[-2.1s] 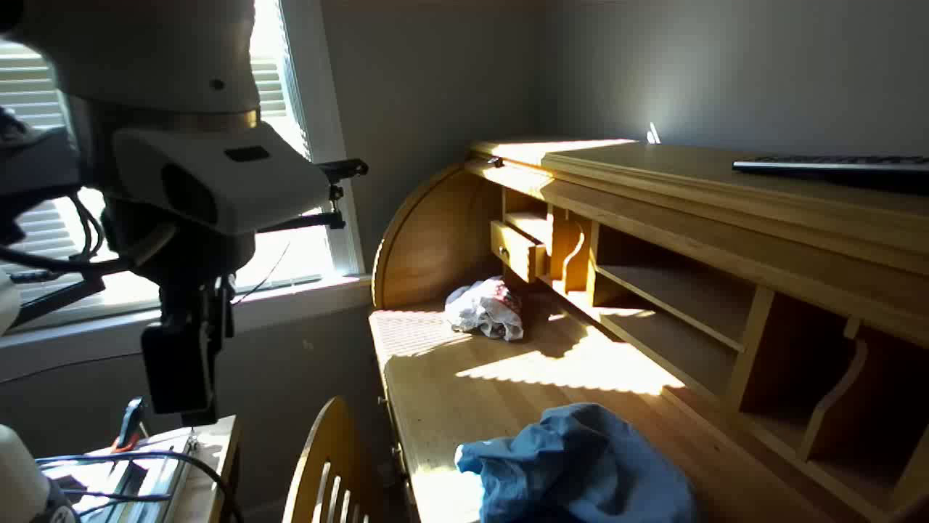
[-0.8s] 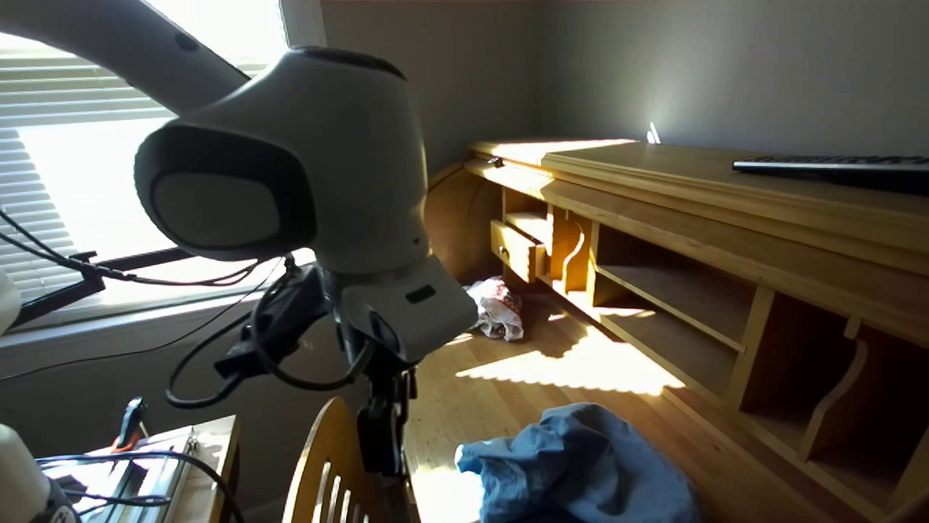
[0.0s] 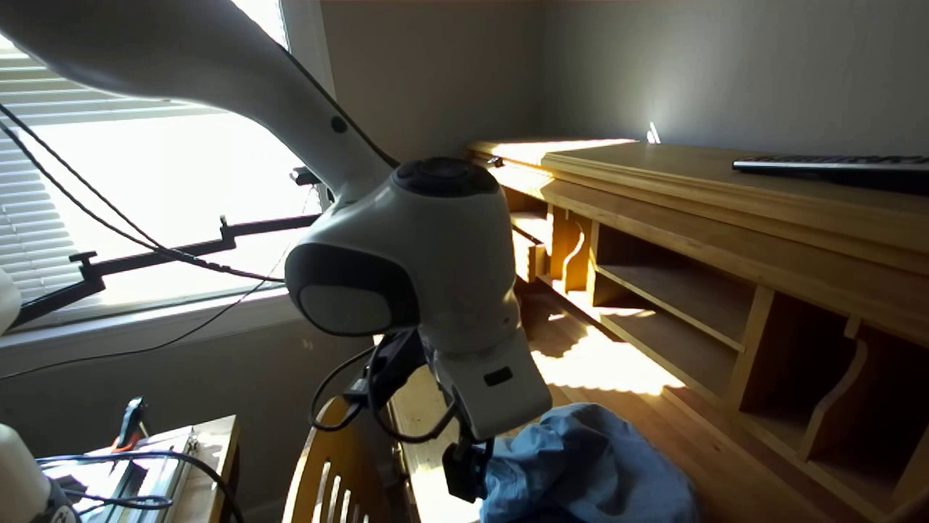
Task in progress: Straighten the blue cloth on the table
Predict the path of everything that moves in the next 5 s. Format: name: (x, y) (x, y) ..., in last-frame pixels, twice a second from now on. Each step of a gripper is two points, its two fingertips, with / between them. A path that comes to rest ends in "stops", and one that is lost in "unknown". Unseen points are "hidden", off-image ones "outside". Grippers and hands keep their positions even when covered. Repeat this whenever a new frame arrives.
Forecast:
blue cloth: (581, 479) (581, 479) (580, 479) (577, 471) (567, 437) (531, 401) (520, 391) (515, 391) (510, 393) (510, 399) (511, 405)
gripper: (479, 491)/(504, 424) (511, 498)/(522, 465) (524, 463)/(524, 462) (542, 413)/(541, 412) (548, 295)/(548, 295) (511, 240)/(511, 240) (513, 227)/(512, 227) (473, 249)/(472, 249) (456, 286)/(456, 286) (478, 315)/(464, 308) (497, 346)/(473, 303)

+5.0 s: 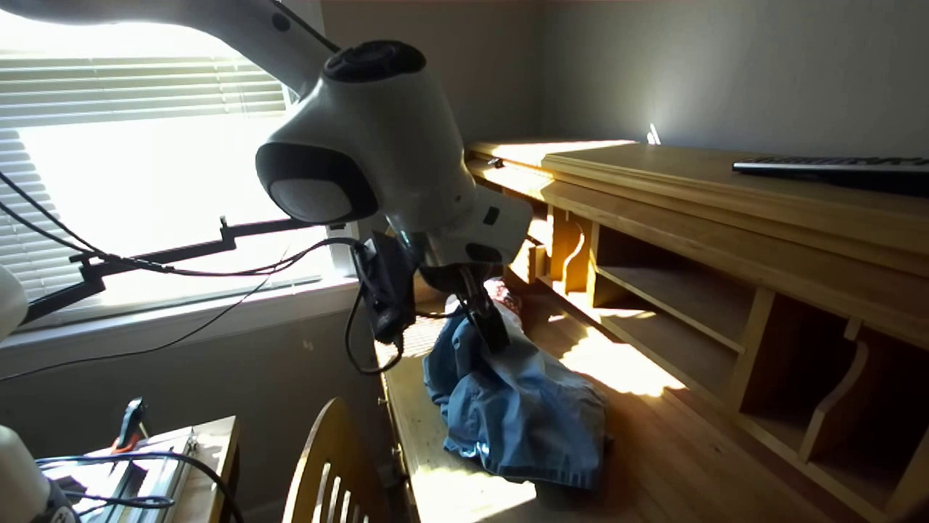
blue cloth: (511, 405) (511, 405) (511, 405) (511, 405) (511, 405) (511, 407) (517, 418) (530, 443) (544, 468) hidden hidden
gripper: (497, 346)/(473, 303) (520, 475)/(515, 388) (486, 486)/(505, 409) (483, 492)/(504, 422) (486, 489)/(504, 423) (505, 474)/(517, 424) (524, 453)/(527, 438) (536, 431)/(536, 429) (585, 477)/(584, 474) outside outside

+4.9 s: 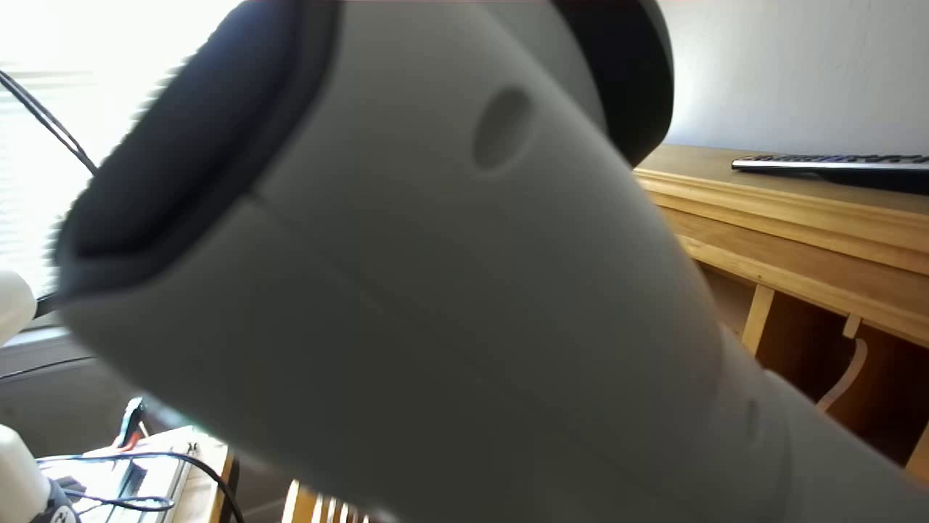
blue cloth: hidden (610, 491) (646, 447) (606, 383) (549, 331) (509, 285) (470, 239) (455, 195) (465, 194) (486, 243) (493, 320)
gripper: outside (749, 454)/(748, 451) (686, 271)/(685, 269) (597, 155)/(597, 154) (532, 113)/(531, 113) (490, 95)/(489, 95) (472, 12)/(471, 11) outside outside (491, 16)/(491, 16) (509, 151)/(508, 150)

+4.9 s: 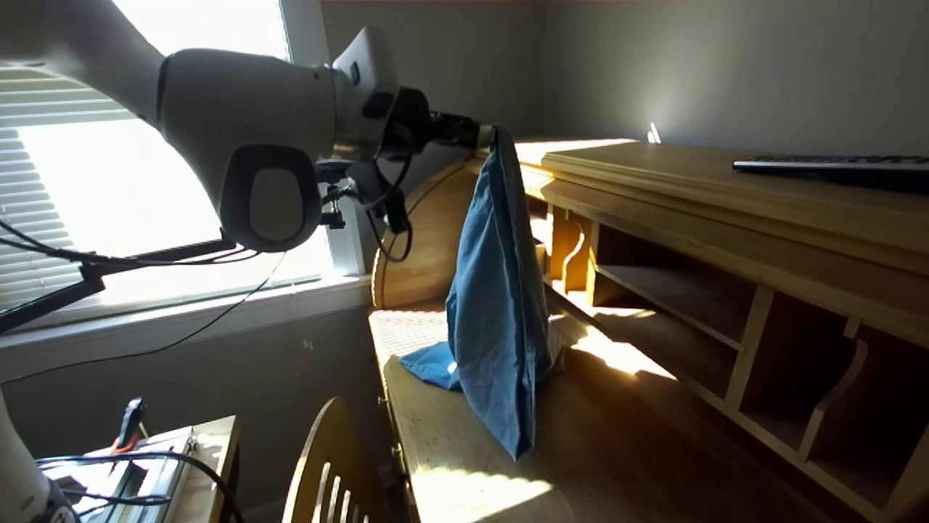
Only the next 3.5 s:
blue cloth: (491, 314) (507, 357) (523, 401) (529, 420) stops
gripper: (505, 136)/(504, 135) (554, 217)/(553, 216) (597, 301)/(596, 300) (626, 450)/(624, 449) outside outside outside/(621, 475) (506, 395)/(501, 333)

